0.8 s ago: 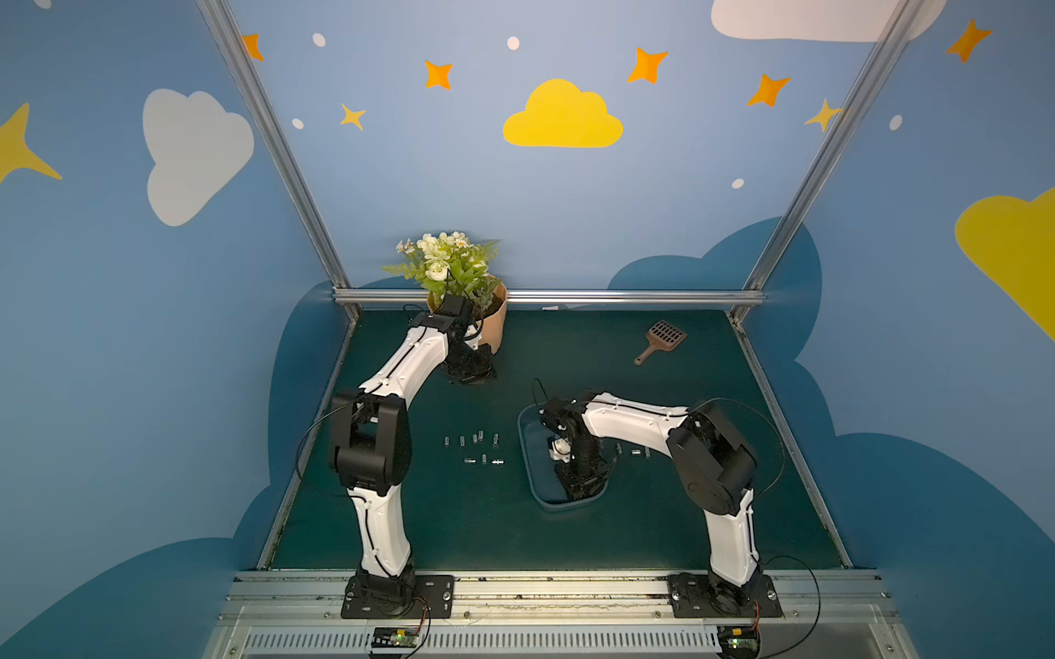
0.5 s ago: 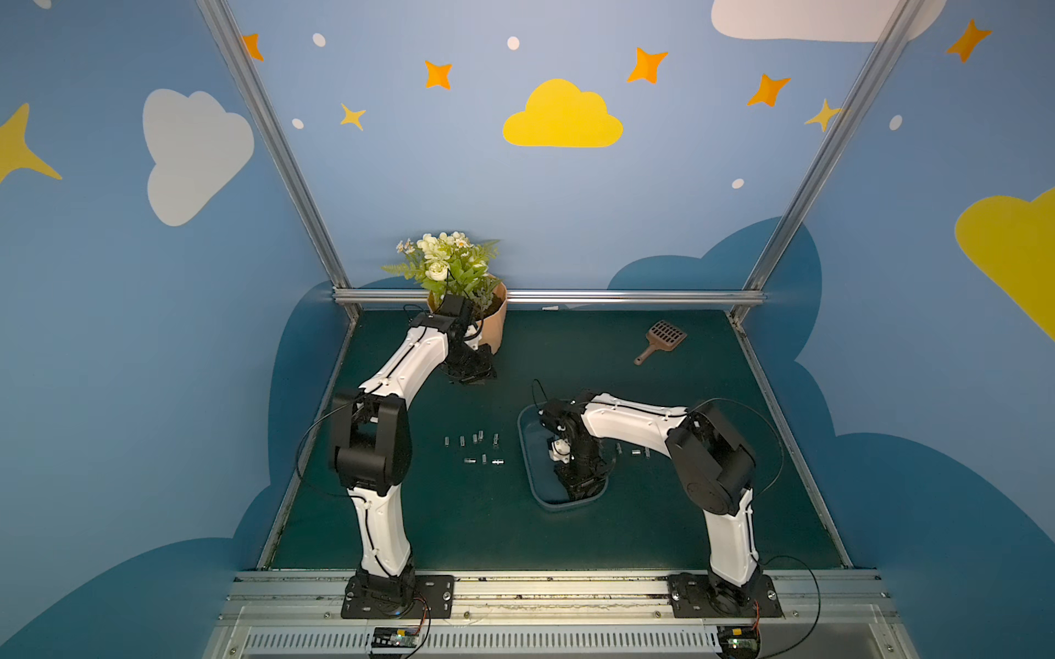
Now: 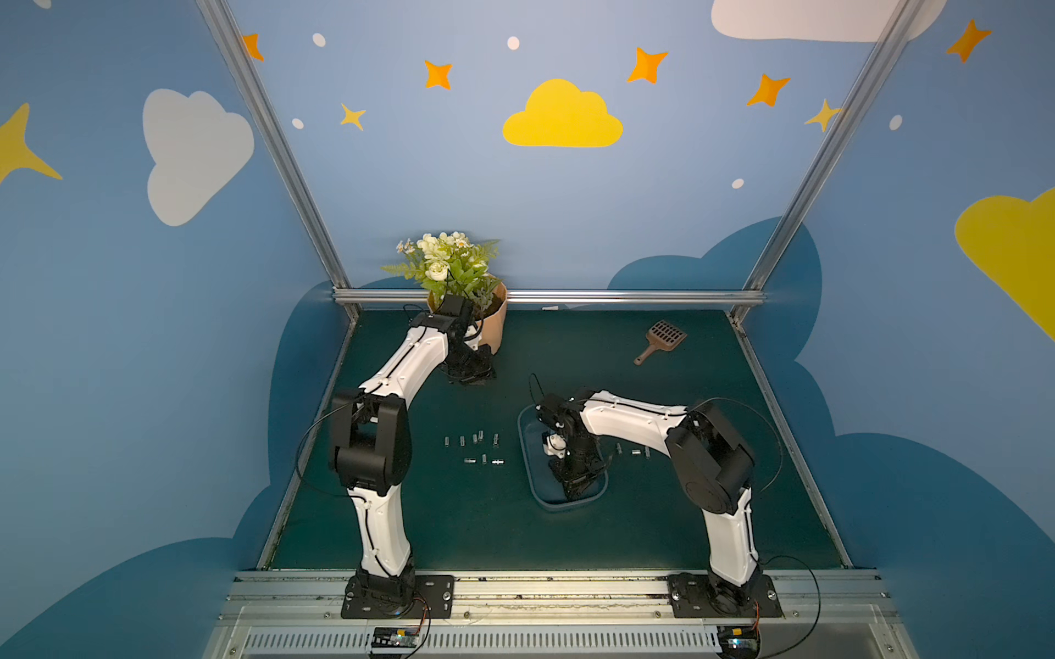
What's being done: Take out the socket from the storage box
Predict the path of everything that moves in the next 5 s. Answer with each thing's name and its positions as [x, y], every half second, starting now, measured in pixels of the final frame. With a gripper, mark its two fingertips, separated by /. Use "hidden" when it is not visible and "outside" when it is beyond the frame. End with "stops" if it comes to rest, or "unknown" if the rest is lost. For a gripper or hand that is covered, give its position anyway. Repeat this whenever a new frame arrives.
left gripper: [470, 381]/[480, 379] [470, 381]/[480, 379] [470, 373]/[480, 371] [469, 362]/[479, 361] [468, 362]/[478, 361] [468, 362]/[478, 361] [468, 362]/[478, 361] [468, 362]/[478, 361] [466, 361]/[476, 359] [453, 354]/[463, 353] [427, 420]/[437, 420]
right gripper: [574, 491]/[579, 488] [577, 461]/[582, 458] [596, 435]/[601, 433] [634, 422]/[639, 421] [637, 432]/[642, 431] [631, 437]/[637, 436] [628, 438]/[635, 438] [627, 438]/[637, 438] [632, 427]/[643, 427] [649, 397]/[661, 397] [687, 428]/[699, 428]

